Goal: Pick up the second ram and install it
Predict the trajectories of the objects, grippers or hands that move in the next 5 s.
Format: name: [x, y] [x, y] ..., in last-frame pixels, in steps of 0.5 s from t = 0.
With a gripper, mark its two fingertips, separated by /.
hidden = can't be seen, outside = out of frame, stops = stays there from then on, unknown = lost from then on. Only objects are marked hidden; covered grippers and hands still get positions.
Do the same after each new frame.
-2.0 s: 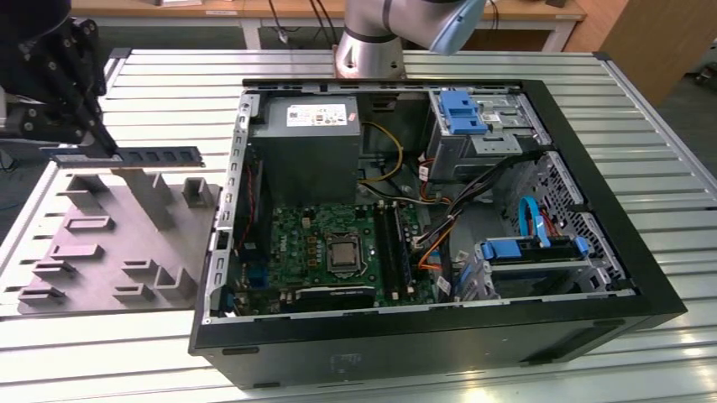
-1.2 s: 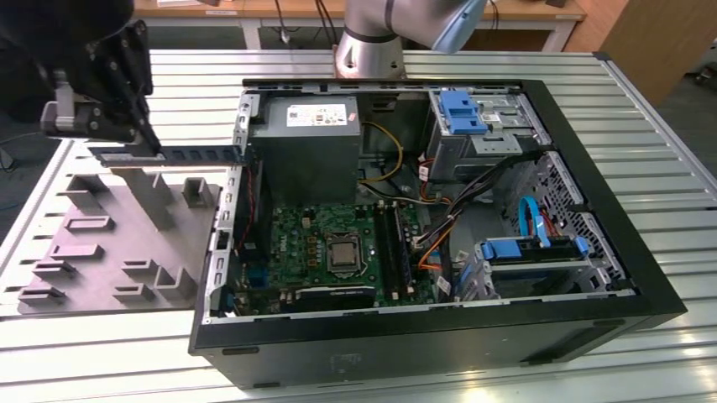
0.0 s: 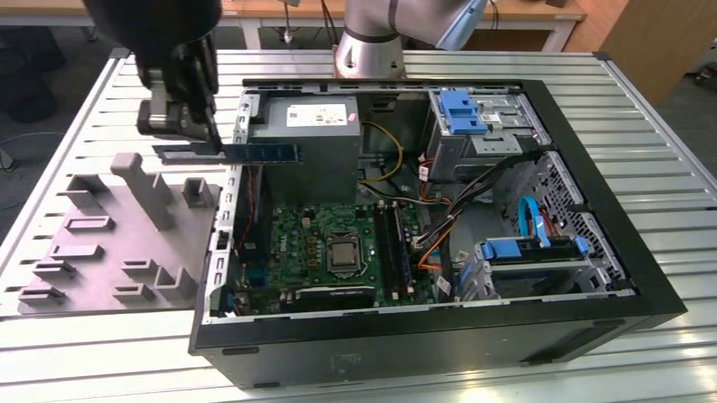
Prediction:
blue RAM stick: [227, 153] [252, 152] [271, 152] [296, 151] [325, 151] [337, 151] [345, 153] [346, 157] [347, 163] [347, 168] [348, 174]
gripper: [217, 154]/[217, 155] [243, 154]/[243, 155] [269, 154]/[269, 155] [294, 154]/[294, 155] [319, 153]/[319, 155] [343, 153]/[343, 155] [346, 153]/[346, 155] [347, 158]/[347, 159] [348, 164]/[348, 166] [349, 171]/[349, 172] [349, 177]/[349, 178]

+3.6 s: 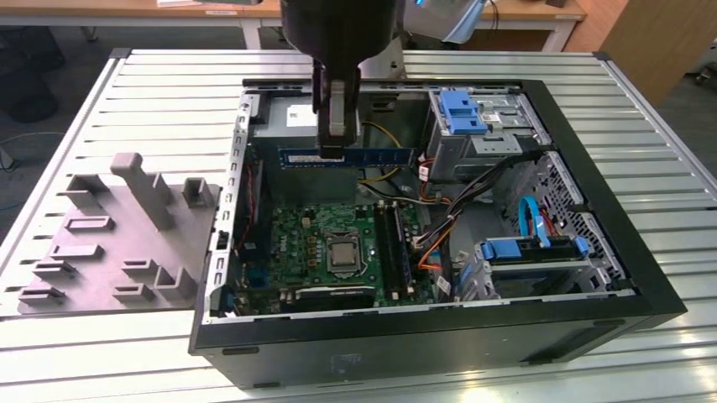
blue RAM stick: [346, 158] [347, 164] [347, 170] [348, 175] [348, 181] [349, 183] stops
gripper: [347, 159]/[347, 161] [348, 166]/[348, 167] [349, 172]/[349, 174] [349, 178]/[349, 179] [349, 183]/[349, 185] [349, 184]/[349, 186] [349, 186]/[349, 187] [348, 190]/[348, 192] stops

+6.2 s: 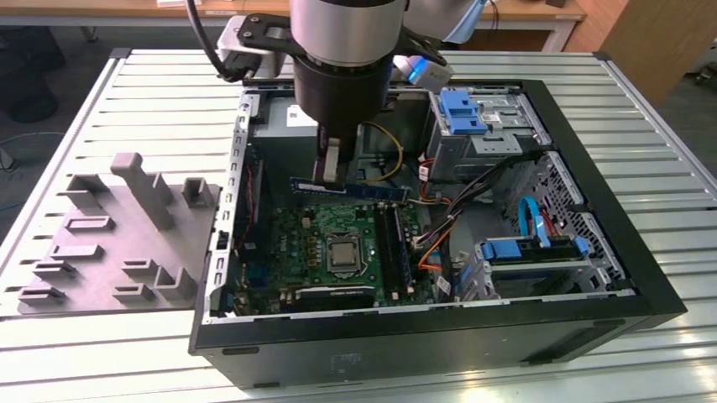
blue RAM stick: [350, 190] [350, 192] [351, 193] [352, 195] [352, 197] [353, 198] [353, 201] [354, 203] [355, 205] stops

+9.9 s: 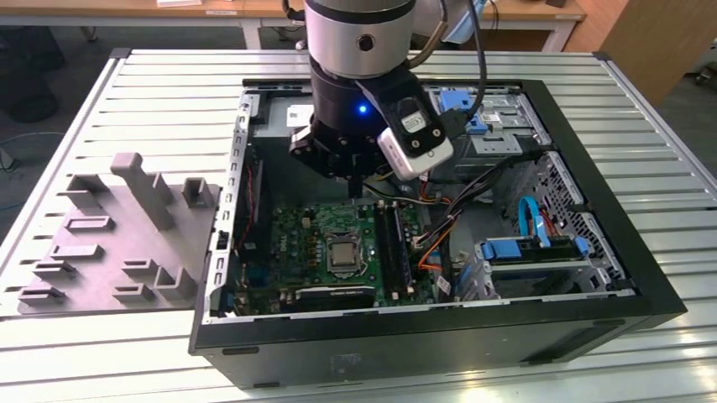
blue RAM stick: [357, 213] [358, 211] [360, 211] [364, 213] [368, 215] [372, 216] [374, 218] [376, 219] [379, 219] [386, 219] [388, 221]
gripper: [370, 200]/[369, 200] [372, 197]/[370, 197] [372, 197]/[370, 197] [377, 198]/[376, 199] [384, 200]/[382, 200] [386, 203]/[384, 203] [387, 205]/[386, 205] [388, 206]/[386, 206] [390, 206]/[388, 206] [397, 206]/[395, 206] [401, 208]/[399, 208]

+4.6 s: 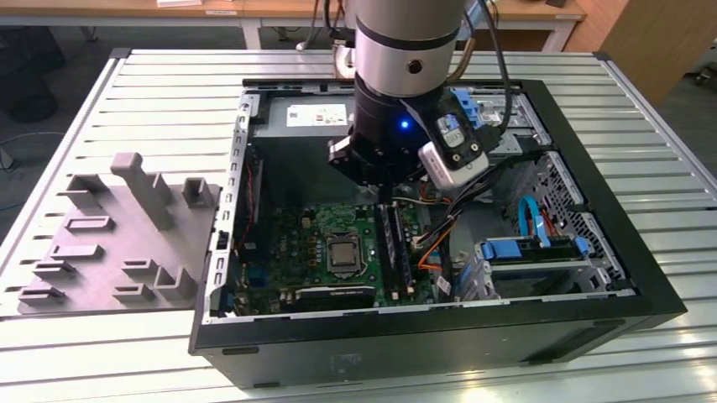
blue RAM stick: [388, 219] [388, 222] [388, 224] [388, 227] [390, 229] [392, 230] [394, 231] [394, 234] [394, 237] stops
gripper: [398, 206]/[397, 206] [400, 208]/[399, 208] [400, 213]/[398, 213] [399, 216]/[397, 216] [398, 219]/[397, 219] [399, 221]/[398, 221] [406, 222]/[404, 222] [407, 225]/[406, 225] [407, 228]/[405, 228] [406, 231]/[404, 231] [404, 233]/[403, 233]

